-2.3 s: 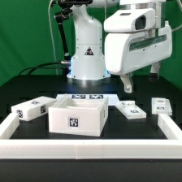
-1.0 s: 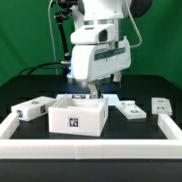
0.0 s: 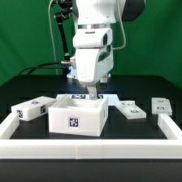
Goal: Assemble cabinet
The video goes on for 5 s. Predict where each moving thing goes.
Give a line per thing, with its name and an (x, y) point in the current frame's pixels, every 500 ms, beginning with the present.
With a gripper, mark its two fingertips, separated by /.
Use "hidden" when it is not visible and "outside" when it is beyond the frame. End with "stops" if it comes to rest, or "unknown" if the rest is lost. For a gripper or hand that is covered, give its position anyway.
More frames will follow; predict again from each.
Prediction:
white cabinet body: (79, 115) (79, 115) (79, 115) (79, 115) (79, 115) (79, 116) (79, 117) (89, 119) (105, 121) (122, 123) (135, 126)
gripper: (95, 99)/(102, 90) (89, 102)/(96, 93) (90, 106)/(97, 96) (91, 107)/(98, 99) (93, 106)/(96, 102) (92, 104)/(93, 104) (92, 104)/(93, 104) (98, 106)/(98, 106) (99, 106)/(99, 106) (123, 109)/(123, 109) (137, 112)/(137, 111)

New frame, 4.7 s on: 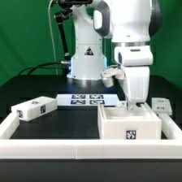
white cabinet body: (129, 124) (139, 127) (143, 127) stops
gripper: (130, 110)/(130, 110) (141, 113)/(141, 112) (145, 113)/(145, 113) (144, 108)/(141, 102) (140, 90)/(143, 85) (139, 90)/(143, 84) (156, 94)/(155, 87) (160, 100)/(159, 92) (163, 106)/(163, 97) (163, 108)/(162, 99) (161, 105)/(161, 103)

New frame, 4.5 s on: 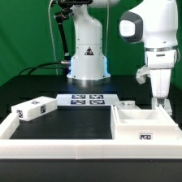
white cabinet door with handle: (161, 106) (161, 104) (160, 103) (156, 98) (140, 95) (139, 98) (141, 99) (144, 99) (144, 100) (144, 101) (145, 104)
gripper: (163, 108)/(162, 99) (161, 105)/(161, 103) (162, 104)/(162, 104) (158, 96)/(158, 95) (141, 92)/(141, 91) (139, 94)/(139, 94) (141, 96)/(141, 95) (144, 96)/(144, 95) (144, 96)/(143, 95) (144, 98)/(143, 97) (144, 99)/(143, 98)

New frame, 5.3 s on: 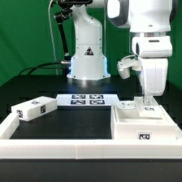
white cabinet door with handle: (148, 107) (149, 110) (151, 114) (153, 117) stops
gripper: (148, 103)/(147, 102) (149, 106)/(148, 105) (150, 109)/(150, 108) (153, 114)/(152, 112) (152, 110)/(152, 108) (149, 98)/(145, 91) (143, 92)/(139, 83) (141, 93)/(136, 85) (140, 95)/(134, 86) (136, 101)/(124, 93) (134, 101)/(122, 93)

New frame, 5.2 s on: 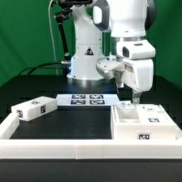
white cabinet door with handle: (131, 109) (131, 109) (131, 109) (131, 109) (127, 106) (121, 96) (117, 95) (116, 95) (118, 96) (119, 96) (120, 98)
gripper: (134, 103)/(122, 94) (136, 108)/(124, 98) (133, 109)/(125, 101) (128, 107)/(127, 106) (126, 105)/(126, 104) (119, 93)/(119, 93) (115, 92)/(115, 91) (114, 92)/(114, 91) (116, 92)/(115, 92) (117, 92)/(117, 91) (118, 93)/(118, 92)

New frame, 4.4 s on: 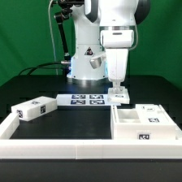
white cabinet door with handle: (119, 96) (120, 98) (121, 99) (122, 100) (124, 100) (123, 101) (121, 102) (121, 102) (124, 104) (126, 106) (127, 108)
gripper: (117, 92)/(116, 91) (118, 93)/(118, 92) (119, 96)/(119, 95) (118, 97)/(118, 96) (122, 96)/(122, 95) (121, 97)/(121, 97) (118, 99)/(118, 98) (118, 99)/(118, 99) (120, 100)/(119, 99) (122, 103)/(122, 102) (123, 105)/(123, 104)

